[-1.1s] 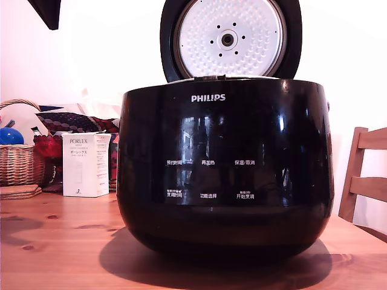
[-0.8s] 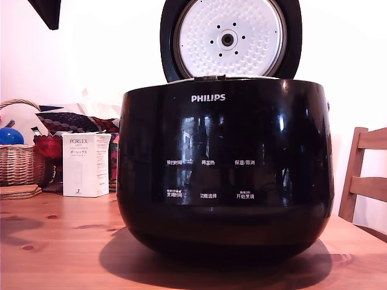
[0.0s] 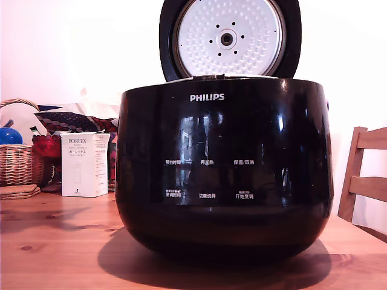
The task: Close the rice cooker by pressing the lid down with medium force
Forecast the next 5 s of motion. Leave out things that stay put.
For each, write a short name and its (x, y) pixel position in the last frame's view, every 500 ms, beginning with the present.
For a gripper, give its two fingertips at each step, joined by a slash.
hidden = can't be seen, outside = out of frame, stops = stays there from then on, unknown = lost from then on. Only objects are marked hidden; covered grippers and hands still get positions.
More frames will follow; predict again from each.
black robot gripper: outside outside outside outside outside (193, 21)/(200, 18) (197, 38)/(203, 35) (204, 41)/(210, 38) (211, 32)/(217, 29) (215, 21)/(221, 18) (212, 19)/(218, 16)

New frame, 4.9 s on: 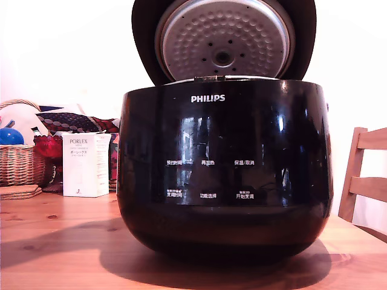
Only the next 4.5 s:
black rice cooker lid: (224, 38) (224, 41) (224, 42) (225, 55) (225, 60) stops
black robot gripper: (215, 15)/(221, 12) (203, 36)/(209, 33) (181, 33)/(187, 30) (172, 44)/(178, 41) (177, 50)/(183, 47) (175, 51)/(181, 48) (180, 51)/(186, 48) (183, 53)/(189, 50) (171, 55)/(177, 52) (98, 19)/(103, 15)

